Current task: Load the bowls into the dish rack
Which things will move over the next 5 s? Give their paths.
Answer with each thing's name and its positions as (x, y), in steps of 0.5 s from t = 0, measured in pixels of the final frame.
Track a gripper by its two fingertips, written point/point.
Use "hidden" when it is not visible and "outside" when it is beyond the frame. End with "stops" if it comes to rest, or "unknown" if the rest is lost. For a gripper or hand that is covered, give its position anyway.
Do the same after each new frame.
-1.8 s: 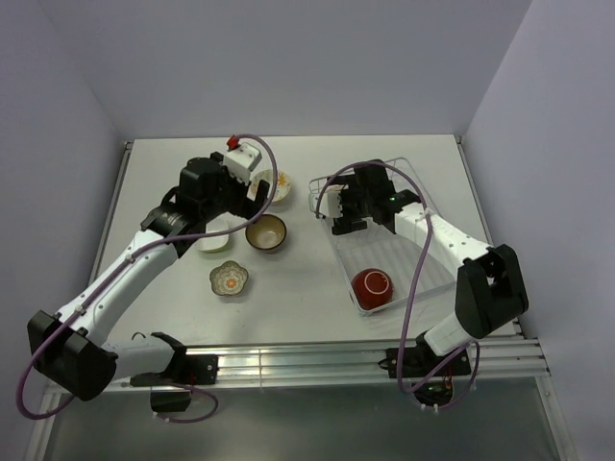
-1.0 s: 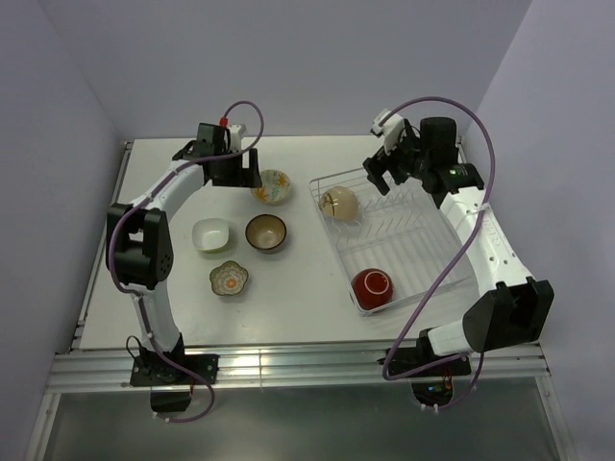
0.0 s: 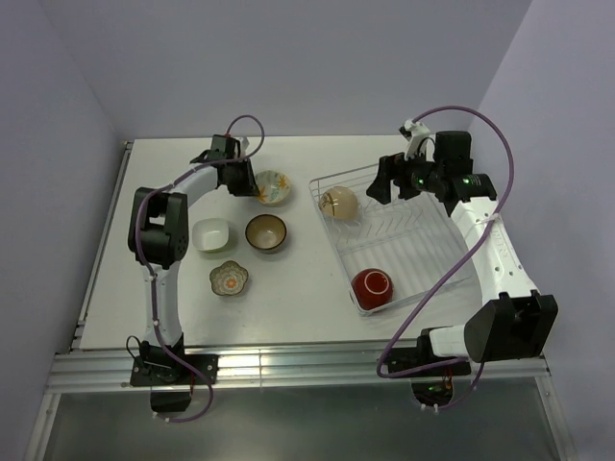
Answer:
white bowl with orange flower pattern: (272, 187) (270, 157) (285, 144) (293, 159) (302, 170) (307, 174) (308, 174) (308, 174) (311, 177) (339, 165) (368, 152)
robot's left gripper: (256, 195)/(259, 194) (258, 187)/(258, 187) (269, 129)/(269, 129) (283, 148)/(283, 148) (294, 158)/(294, 158) (300, 163)/(300, 163) (302, 162)/(302, 162) (302, 163)/(302, 163) (297, 161)/(307, 169) (285, 157)/(300, 167) (277, 163)/(297, 173)
robot's right gripper: (368, 191)/(393, 182) (366, 186)/(387, 182) (356, 149)/(380, 139) (340, 176)/(353, 164) (322, 176)/(336, 171) (317, 178)/(331, 173) (314, 179)/(327, 177) (314, 181)/(323, 178) (318, 182)/(327, 179) (342, 168)/(356, 159) (372, 165)/(387, 145)

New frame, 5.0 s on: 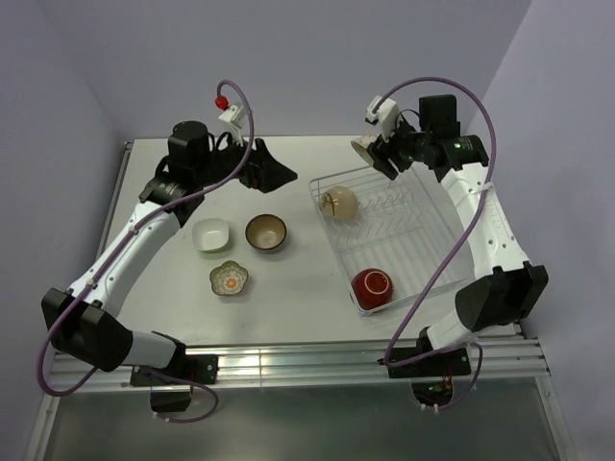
white bowl with orange flower pattern: (370, 151) hidden hidden hidden hidden hidden hidden (386, 187) hidden hidden hidden
robot's left gripper: (276, 164)/(296, 174) (252, 163)/(275, 170) (247, 164)/(270, 171) (245, 166)/(269, 173) (244, 166)/(268, 173) (243, 166)/(267, 173) (241, 166)/(265, 173) (242, 168)/(265, 174) (241, 169)/(263, 173) (238, 170)/(260, 172) (232, 175)/(254, 175)
robot's right gripper: (374, 165)/(388, 145) (390, 182)/(396, 160) (388, 187)/(390, 165) (384, 195)/(382, 174) (388, 196)/(384, 175) (389, 199)/(384, 170) (392, 202)/(386, 172) (377, 194)/(379, 160) (353, 220)/(353, 187) (347, 218)/(346, 186) (342, 219)/(340, 187)

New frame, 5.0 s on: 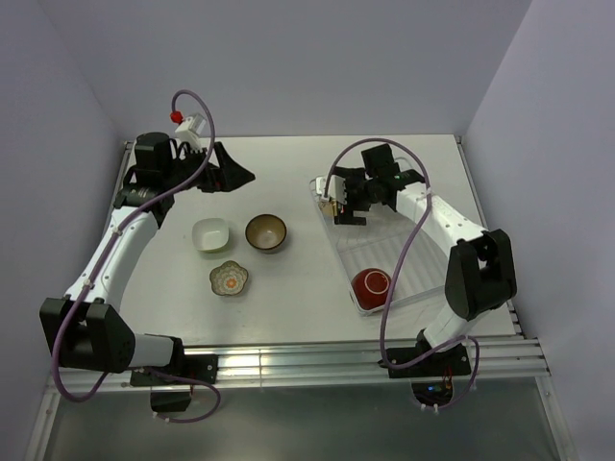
robot's right gripper: (341, 219)/(339, 187) (339, 223)/(337, 192) (340, 222)/(340, 193) (340, 221)/(342, 193) (340, 216)/(342, 190) (341, 213)/(342, 188) (341, 211)/(341, 186) (343, 209)/(341, 184) (344, 208)/(343, 183) (346, 206)/(344, 180) (352, 202)/(349, 176)

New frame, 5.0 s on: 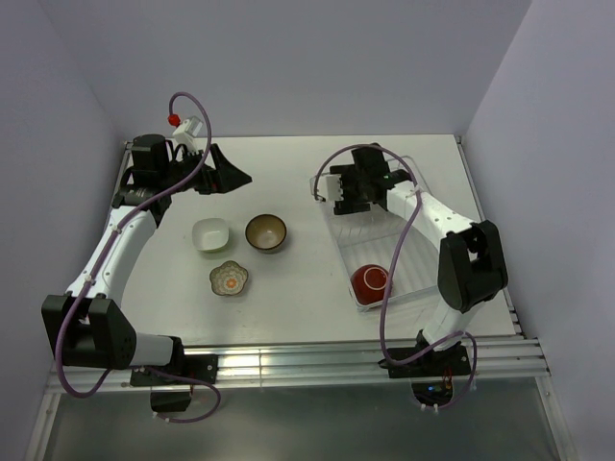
dark brown bowl with tan interior: (266, 233) (266, 233) (266, 233) (266, 233) (266, 233) (266, 233) (266, 233) (268, 234) (271, 228) (281, 198) (288, 179)
robot's left gripper: (231, 178)/(250, 178) (231, 177)/(250, 177) (231, 177)/(250, 177) (229, 179)/(250, 178) (224, 182)/(246, 185) (221, 197)/(245, 203) (247, 217)/(263, 226) (252, 228)/(261, 233) (261, 233)/(261, 233) (267, 183)/(267, 183) (277, 171)/(277, 171)
robot's right gripper: (351, 202)/(349, 176) (355, 207)/(351, 182) (356, 210)/(351, 185) (359, 210)/(353, 180) (362, 205)/(359, 172) (363, 184)/(387, 156) (376, 193)/(402, 182) (370, 200)/(393, 196) (367, 197)/(388, 196) (355, 191)/(372, 192) (323, 185)/(335, 186)

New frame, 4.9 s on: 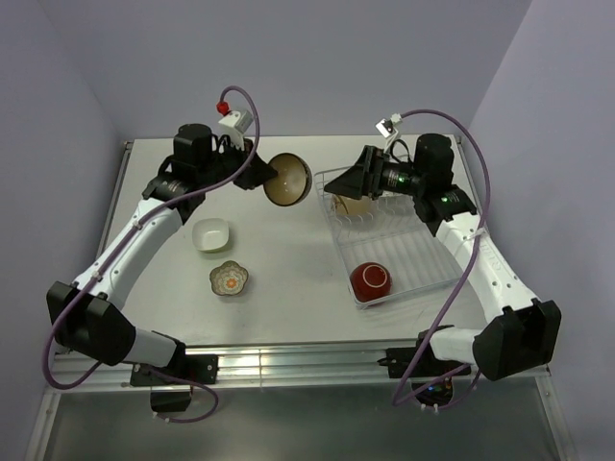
dark brown bowl with tan interior: (287, 180) (291, 178) (294, 179) (295, 182) (299, 187) (338, 190) (389, 204) (420, 224) (419, 235) hidden hidden
robot's left gripper: (276, 171)/(276, 171) (281, 173)/(282, 173) (285, 174)/(286, 174) (286, 178)/(286, 178) (281, 177)/(293, 179) (274, 181)/(295, 185) (261, 175)/(284, 179) (255, 174)/(277, 178) (251, 179)/(272, 181) stops
robot's right gripper: (325, 186)/(337, 186) (304, 181)/(318, 185) (299, 178)/(312, 187) (300, 180)/(310, 187) (302, 186)/(312, 190) (341, 188)/(355, 190) (383, 209)/(406, 203) (407, 224)/(432, 217) (406, 243)/(430, 230) (403, 238)/(425, 223) (404, 245)/(423, 228)

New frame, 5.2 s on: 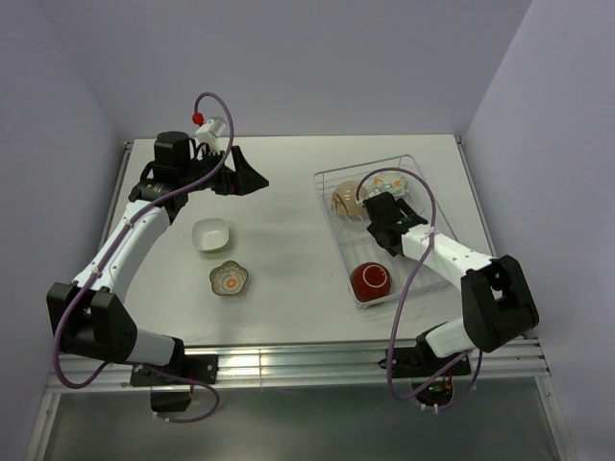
robot's left gripper: (247, 180)/(268, 182) (246, 180)/(267, 182) (246, 180)/(267, 181) (246, 180)/(267, 181) (245, 180)/(266, 181) (244, 179)/(265, 180) (243, 179)/(264, 180) (238, 185)/(258, 190) (190, 217)/(206, 219) (184, 229)/(198, 228) (200, 236)/(209, 235)
robot's right gripper: (403, 243)/(422, 226) (402, 244)/(419, 226) (403, 244)/(420, 227) (408, 245)/(424, 227) (408, 244)/(422, 227) (403, 248)/(422, 225) (398, 241)/(420, 219) (393, 212)/(424, 196) (371, 213)/(395, 205) (365, 211)/(388, 207) (369, 203)/(392, 201)

